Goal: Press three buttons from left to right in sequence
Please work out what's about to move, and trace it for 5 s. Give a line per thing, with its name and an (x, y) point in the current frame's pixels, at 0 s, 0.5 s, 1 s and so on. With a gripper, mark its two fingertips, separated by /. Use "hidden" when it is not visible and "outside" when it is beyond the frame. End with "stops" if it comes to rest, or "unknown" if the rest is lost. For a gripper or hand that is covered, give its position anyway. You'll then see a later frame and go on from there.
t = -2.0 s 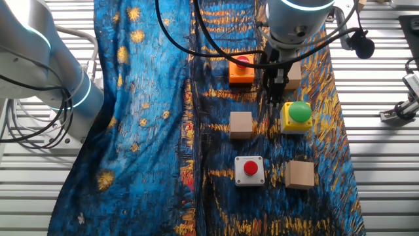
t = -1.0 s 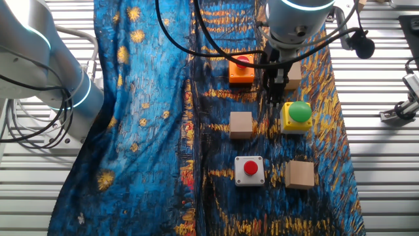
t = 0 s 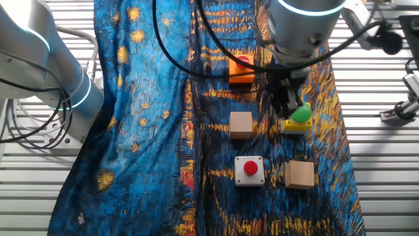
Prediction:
gripper: (274, 108)/(280, 121) (274, 141)/(275, 142) (274, 141)/(275, 142) (274, 141)/(275, 142) (274, 141)/(275, 142) (274, 141)/(274, 142) (274, 142)/(274, 142) (274, 141)/(274, 141) (274, 145)/(274, 145) (273, 162)/(273, 162) (288, 165)/(288, 165)

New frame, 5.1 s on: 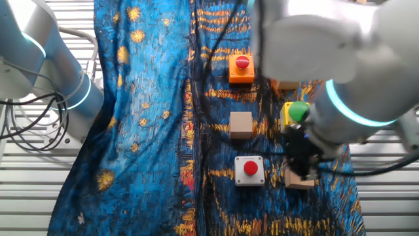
gripper: (288, 165)/(288, 165) (292, 156)/(292, 156) (274, 158)/(274, 158) (267, 159)/(267, 159) (261, 165)/(261, 165) stops

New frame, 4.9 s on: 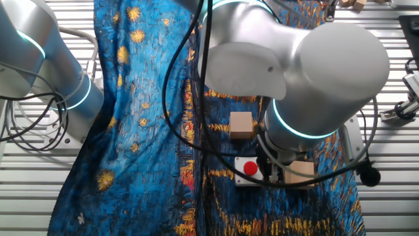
gripper: (261, 165)/(261, 165) (256, 173)/(256, 173) (294, 174)/(294, 174) (334, 163)/(334, 163) (329, 149)/(329, 149) (337, 141)/(337, 141) (334, 128)/(334, 128) (330, 114)/(330, 114) (323, 106)/(323, 106) (318, 108)/(318, 108) (317, 108)/(317, 108)

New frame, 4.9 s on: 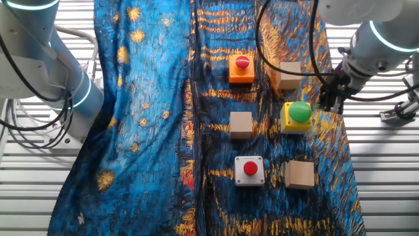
gripper: (318, 107)/(318, 107) (316, 110)/(316, 110) (313, 115)/(313, 115) (315, 113)/(315, 113) (308, 119)/(308, 119) (310, 118)/(310, 118) (309, 118)/(309, 118) (309, 118)/(309, 118) (309, 118)/(309, 118) (310, 113)/(310, 113) (305, 107)/(305, 107)

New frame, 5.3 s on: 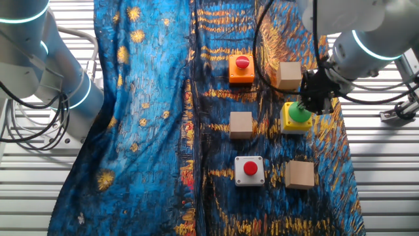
gripper: (301, 107)/(301, 107) (302, 107)/(302, 107) (302, 86)/(302, 86) (280, 73)/(280, 73) (269, 64)/(269, 64) (266, 57)/(266, 57) (259, 58)/(259, 58) stops

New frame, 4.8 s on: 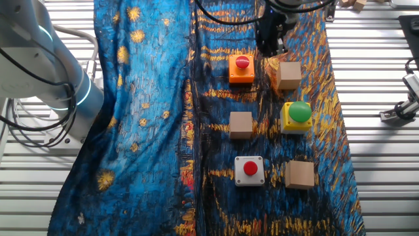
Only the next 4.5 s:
gripper: (260, 59)/(260, 59) (260, 59)/(260, 59) (254, 58)/(254, 58) (248, 53)/(248, 53) (247, 54)/(247, 54) (247, 59)/(247, 59) (247, 63)/(247, 63) (250, 61)/(250, 61) (249, 45)/(249, 45) (248, 39)/(248, 39)

